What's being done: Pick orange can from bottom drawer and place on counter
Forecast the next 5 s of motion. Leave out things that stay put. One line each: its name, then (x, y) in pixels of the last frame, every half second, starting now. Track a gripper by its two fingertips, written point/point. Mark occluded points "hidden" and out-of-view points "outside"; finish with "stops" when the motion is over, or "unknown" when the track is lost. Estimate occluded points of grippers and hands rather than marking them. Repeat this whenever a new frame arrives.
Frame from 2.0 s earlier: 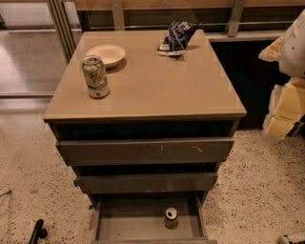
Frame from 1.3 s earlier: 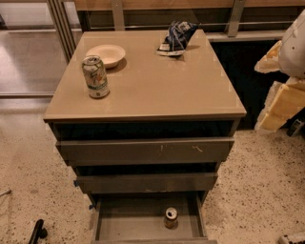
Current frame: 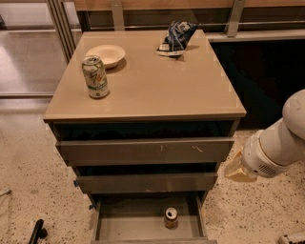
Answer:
robot gripper with yellow fingers: (225, 172)/(226, 176) (216, 183)/(217, 187) (208, 195)/(208, 199) (202, 203)/(202, 207) (202, 205)/(202, 210) (201, 210)/(201, 214) (198, 216)/(198, 220) (193, 218)/(193, 222) (192, 219)/(193, 222) (188, 218)/(189, 221) (179, 218)/(179, 221)

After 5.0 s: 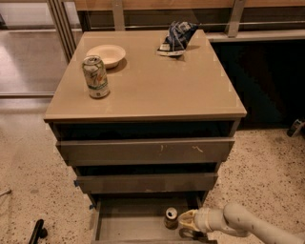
robot gripper with yellow fingers: (179, 218)/(179, 221) (176, 219)/(176, 223) (174, 220)/(174, 223) (181, 209)/(178, 231) (188, 200)/(182, 239) (190, 197)/(182, 239) (186, 197)/(177, 233) (179, 200)/(171, 232) (173, 203)/(166, 232) (170, 208)/(165, 226) (169, 209)/(165, 224)

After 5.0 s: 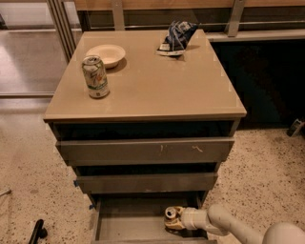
orange can: (171, 217) (173, 218) (178, 213) (179, 208) (180, 206) (187, 198) (196, 180) (197, 174) (198, 154) (199, 151) (198, 129)
robot gripper with yellow fingers: (169, 209)/(165, 224) (170, 210)/(166, 225) (175, 206)/(172, 222) (176, 200)/(171, 217) (177, 197)/(172, 214) (182, 188)/(176, 208) (190, 168)/(183, 193) (192, 161)/(184, 187) (194, 141)/(185, 171) (195, 137)/(186, 167) (196, 116)/(186, 140)

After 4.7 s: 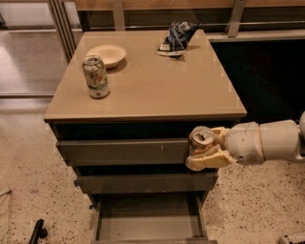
orange can: (200, 148) (198, 120) (197, 98) (197, 85) (194, 89) (192, 90) (191, 87) (191, 85) (191, 85) (191, 85) (193, 87)
robot gripper with yellow fingers: (196, 134)/(187, 162) (196, 107)/(186, 129) (195, 86)/(186, 106) (194, 73)/(185, 94) (192, 77)/(183, 96) (190, 78)/(182, 97) (189, 75)/(181, 93) (189, 73)/(181, 90) (189, 73)/(181, 91) (189, 72)/(181, 93) (192, 70)/(180, 102)

